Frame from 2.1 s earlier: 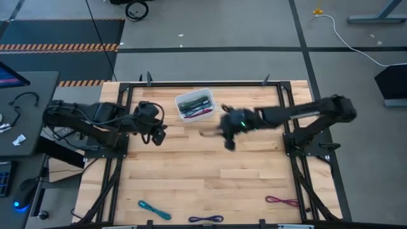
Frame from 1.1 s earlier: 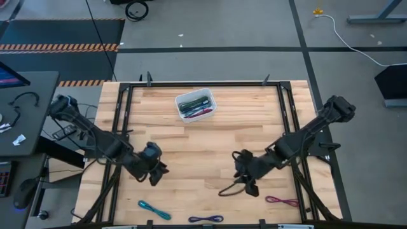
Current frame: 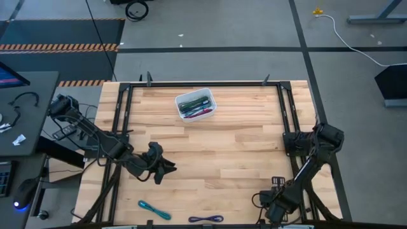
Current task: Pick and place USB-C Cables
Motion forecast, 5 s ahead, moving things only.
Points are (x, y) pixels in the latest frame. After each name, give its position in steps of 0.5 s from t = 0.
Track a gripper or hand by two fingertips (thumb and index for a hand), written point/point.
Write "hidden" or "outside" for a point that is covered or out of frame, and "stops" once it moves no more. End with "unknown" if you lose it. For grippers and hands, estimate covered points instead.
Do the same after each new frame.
magenta coiled cable: hidden (266, 194) (240, 163) (207, 125) (194, 111) (197, 110) stops
purple coiled cable: (206, 219) (206, 219) (206, 219) (206, 219) (206, 219) (206, 219) (206, 219) (206, 219) (206, 219) (206, 219) (209, 204)
robot's left gripper: (175, 165)/(177, 169) (175, 165)/(177, 169) (176, 165)/(177, 168) (179, 156)/(181, 158) (182, 140)/(185, 141) (180, 141)/(182, 143) (175, 139)/(177, 142) (173, 148)/(173, 151) (170, 155)/(171, 158) (166, 162)/(167, 164) (165, 161)/(166, 163)
robot's right gripper: (278, 204)/(278, 197) (261, 193)/(261, 191) (200, 136)/(199, 135) (184, 108)/(183, 107) (193, 113)/(193, 111) (196, 111)/(195, 107) (195, 105)/(197, 98) (208, 155)/(209, 149) (227, 228)/(223, 218) (214, 227)/(213, 214) (218, 212)/(217, 211)

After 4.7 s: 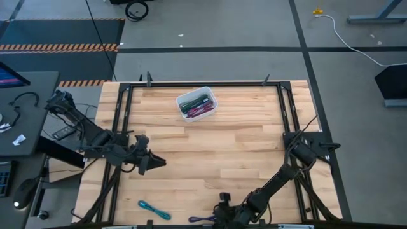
purple coiled cable: (206, 219) (211, 195) (204, 135) (199, 110) (195, 107) stops
teal coiled cable: (155, 210) (155, 210) (155, 210) (155, 210) (155, 210) (155, 210) (155, 210) (155, 210) (155, 210) (155, 210) (160, 199)
hand on the right: outside outside outside (231, 228)/(228, 225) (227, 228)/(222, 220) (224, 225)/(219, 212) outside outside outside outside outside
robot's left gripper: (165, 161)/(166, 163) (166, 159)/(167, 162) (163, 130)/(163, 133) (157, 117)/(158, 120) (154, 105)/(156, 108) (153, 103)/(155, 105) (156, 105)/(158, 107) (156, 150)/(156, 154) (142, 188)/(140, 191) (151, 209)/(145, 219) (157, 204)/(156, 210)
robot's right gripper: (215, 223)/(215, 213) (219, 197)/(219, 196) (210, 135)/(210, 135) (212, 100)/(212, 99) (201, 97)/(201, 97) (199, 95)/(198, 91) (197, 84)/(198, 76) (197, 117)/(199, 111) (215, 146)/(218, 143) (231, 148)/(234, 144) (253, 131)/(257, 127)

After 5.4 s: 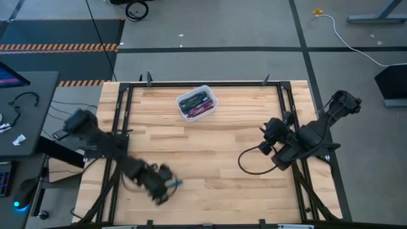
teal coiled cable: (167, 185) (181, 148) (196, 112) (198, 105) (198, 107) stops
robot's left gripper: (166, 189)/(166, 190) (200, 113)/(201, 113) (202, 101)/(203, 102) (197, 102)/(198, 104) (194, 94)/(198, 100) (169, 112)/(172, 115) (174, 114)/(179, 114) (178, 112)/(186, 111) (180, 104)/(181, 104) (179, 97)/(179, 97) (179, 97)/(180, 96)
robot's right gripper: (260, 128)/(263, 124) (255, 146)/(258, 142) (251, 151)/(254, 147) (249, 149)/(252, 145) (248, 148)/(251, 145) (246, 143)/(249, 140) (244, 142)/(248, 138) stops

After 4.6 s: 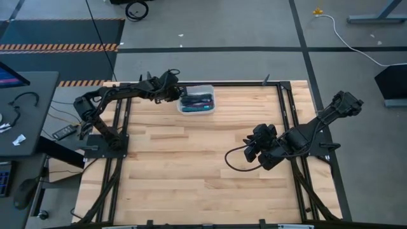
robot's left gripper: (179, 97)/(179, 97) (179, 97)/(180, 96) (182, 96)/(186, 95) (185, 93)/(189, 93) (186, 100)/(189, 101) (189, 112)/(191, 113) (188, 116)/(190, 118) (188, 117)/(190, 119) (184, 113)/(186, 116) (162, 112)/(162, 112) (163, 122)/(163, 122)
robot's right gripper: (243, 140)/(247, 137) (243, 140)/(247, 137) (245, 143)/(248, 140) (263, 137)/(263, 135) (277, 125)/(277, 125) (274, 135)/(274, 135) (261, 140)/(261, 140) (255, 136)/(255, 136) (253, 130)/(253, 128) stops

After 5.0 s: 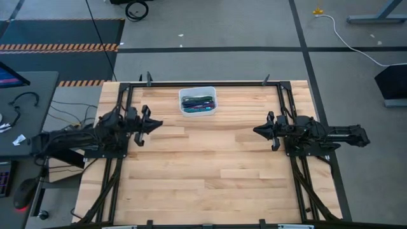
hand on the left: outside outside outside outside outside (0, 215)/(4, 201) (0, 205)/(4, 190) (0, 201)/(4, 185) (0, 205)/(6, 190) (0, 198)/(11, 183) (0, 198)/(11, 184)
robot's left gripper: (163, 122)/(163, 122) (159, 128)/(159, 128) (158, 127)/(157, 129) (159, 133)/(158, 135) (158, 142)/(157, 145) stops

